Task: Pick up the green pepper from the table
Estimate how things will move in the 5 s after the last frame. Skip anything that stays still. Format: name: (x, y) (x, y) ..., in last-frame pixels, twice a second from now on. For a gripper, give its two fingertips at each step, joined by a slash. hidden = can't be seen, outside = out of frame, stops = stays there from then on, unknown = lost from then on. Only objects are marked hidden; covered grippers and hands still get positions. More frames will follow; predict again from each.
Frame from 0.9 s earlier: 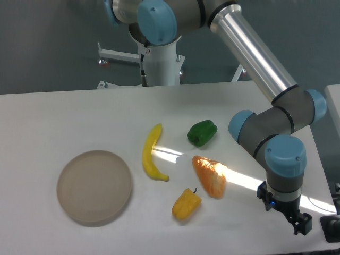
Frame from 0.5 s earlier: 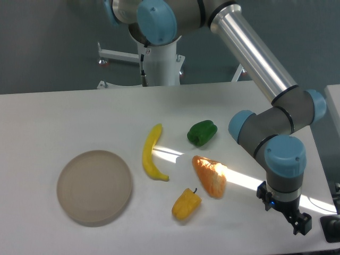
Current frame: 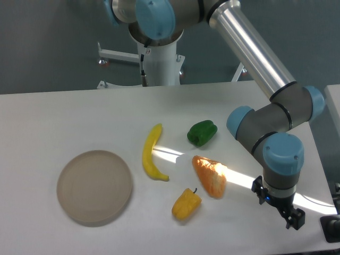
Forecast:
green pepper: (202, 133) (202, 133) (202, 133) (202, 133) (202, 133) (202, 133) (202, 133) (203, 134) (203, 135) (209, 139) (210, 152)
gripper: (290, 226)/(264, 203) (273, 211)/(249, 188) (279, 174)/(253, 155) (256, 159)/(231, 141) (231, 139)/(209, 123) (216, 130)/(196, 113) (219, 135)/(199, 119) (215, 137)/(195, 120) (210, 137)/(201, 129) (218, 139)/(212, 134) (219, 153)/(213, 146)

